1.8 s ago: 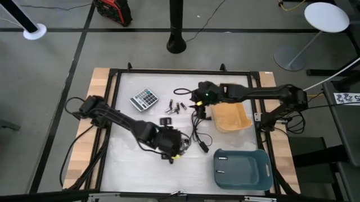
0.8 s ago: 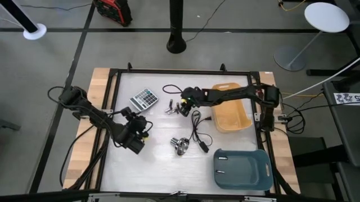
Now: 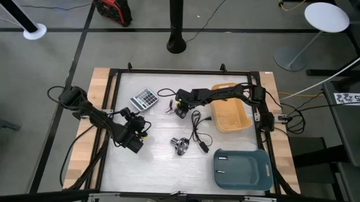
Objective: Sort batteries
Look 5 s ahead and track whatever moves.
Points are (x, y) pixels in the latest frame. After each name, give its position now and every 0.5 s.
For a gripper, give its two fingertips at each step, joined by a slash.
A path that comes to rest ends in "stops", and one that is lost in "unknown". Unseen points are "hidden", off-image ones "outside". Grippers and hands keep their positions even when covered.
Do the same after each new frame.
robot's left gripper: (140, 112)/(144, 117) (141, 113)/(144, 117) (150, 116)/(154, 121) (160, 104)/(163, 108) (166, 104)/(168, 108) (167, 104)/(169, 108) (168, 105)/(169, 110) (168, 105)/(170, 111) (167, 105)/(169, 111) (166, 105)/(169, 111) (168, 107)/(168, 108)
robot's right gripper: (182, 107)/(184, 104) (183, 106)/(183, 106) (184, 100)/(184, 99) (199, 98)/(200, 97) (221, 102)/(221, 101) (228, 110)/(229, 109) (227, 114)/(228, 112) (226, 113)/(227, 109) stops

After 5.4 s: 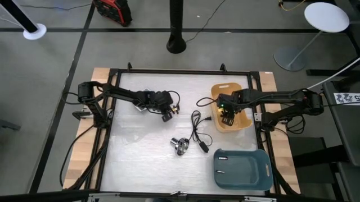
silver battery: hidden hidden hidden (223, 158) (225, 168) (221, 160) stops
robot's left gripper: (170, 108)/(171, 109) (183, 107)/(184, 108) (203, 131)/(203, 132) (222, 161)/(222, 163) (223, 163)/(223, 169) (207, 154)/(207, 161) (172, 136)/(173, 141) (144, 133)/(146, 138) (137, 122)/(139, 127) (134, 118)/(137, 122) (134, 117)/(137, 121)
robot's right gripper: (226, 114)/(228, 108) (229, 108)/(231, 102) (228, 99)/(229, 92) (225, 93)/(227, 85) (224, 97)/(226, 89) (206, 98)/(206, 91) (182, 100)/(184, 94) (174, 101)/(179, 97) (175, 103)/(180, 101) (176, 107)/(181, 105) (179, 106)/(181, 105)

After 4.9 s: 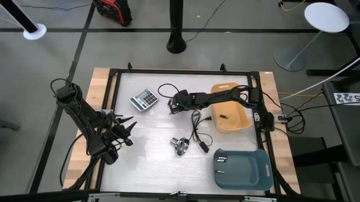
black battery: (224, 117) (224, 117) (224, 117) (224, 117) (224, 117) (224, 117) (223, 118) (222, 122) (222, 123) (222, 124) (223, 126)
silver battery: (172, 112) (168, 109) (167, 109) (167, 108) hidden hidden hidden hidden hidden hidden (223, 153)
black battery: hidden hidden hidden (176, 110) (176, 110) (176, 110) (176, 110) (177, 111) hidden hidden (188, 120)
robot's left gripper: (134, 117)/(137, 121) (134, 117)/(137, 121) (137, 121)/(140, 126) (145, 112)/(149, 116) (169, 105)/(172, 109) (168, 104)/(170, 108) (166, 106)/(168, 112) (166, 108)/(167, 110) (174, 114)/(174, 116) (197, 121)/(197, 123) (216, 148)/(216, 149)
robot's right gripper: (179, 106)/(181, 105) (179, 105)/(180, 105) (178, 101)/(179, 101) (205, 99)/(206, 98) (232, 102)/(233, 101) (236, 107)/(238, 105) (232, 109)/(234, 105) (232, 109)/(234, 105) (232, 109)/(234, 105) (233, 107)/(234, 102) (226, 95)/(228, 90)

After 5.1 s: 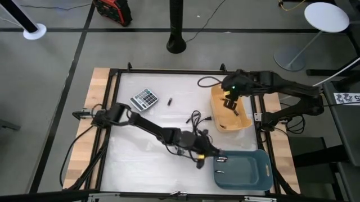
silver battery: (223, 153) (237, 157) (250, 162) (244, 166) (237, 171) (231, 175) (225, 178) stops
robot's left gripper: (220, 152)/(220, 154) (222, 157)/(221, 162) (214, 142)/(214, 148) (183, 120)/(185, 125) (162, 107)/(164, 111) (163, 96)/(164, 99) (166, 93)/(167, 97) (166, 93)/(169, 98) stops
robot's right gripper: (225, 92)/(227, 87) (224, 93)/(226, 88) (219, 95)/(220, 89) (204, 104)/(203, 98) (196, 114)/(194, 110) (189, 118)/(187, 113) (187, 119)/(185, 115) (187, 126)/(184, 122) (189, 123)/(187, 119) (188, 121)/(188, 120) (187, 120)/(187, 120)

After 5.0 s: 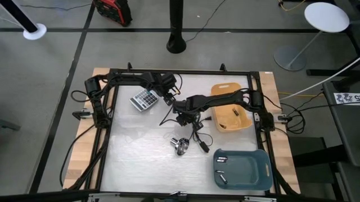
robot's left gripper: (167, 93)/(170, 98) (168, 96)/(171, 100) (168, 99)/(172, 104) (168, 101)/(169, 103) (170, 103)/(170, 104) (185, 101)/(185, 101) (210, 99)/(210, 100) (224, 103)/(224, 105) (220, 103)/(221, 107) (173, 109)/(174, 113) (148, 119)/(150, 123)
robot's right gripper: (187, 120)/(187, 120) (188, 120)/(188, 120) (194, 121)/(194, 121) (200, 116)/(200, 116) (204, 110)/(204, 110) (216, 100)/(216, 100) (223, 86)/(223, 86) (222, 85)/(222, 85) (223, 87)/(223, 87) (214, 98)/(214, 98) (216, 101)/(216, 101)

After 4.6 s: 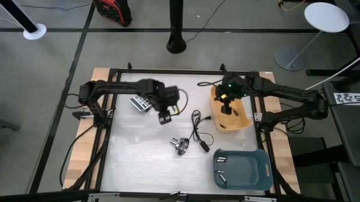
robot's left gripper: (166, 112)/(167, 116) (145, 120)/(147, 124) (143, 114)/(145, 117) (143, 104)/(146, 107) (145, 108)/(148, 111) (149, 107)/(151, 110) (148, 107)/(151, 110) (148, 108)/(151, 111) (149, 108)/(151, 111) (150, 109)/(150, 110) (151, 110)/(151, 110)

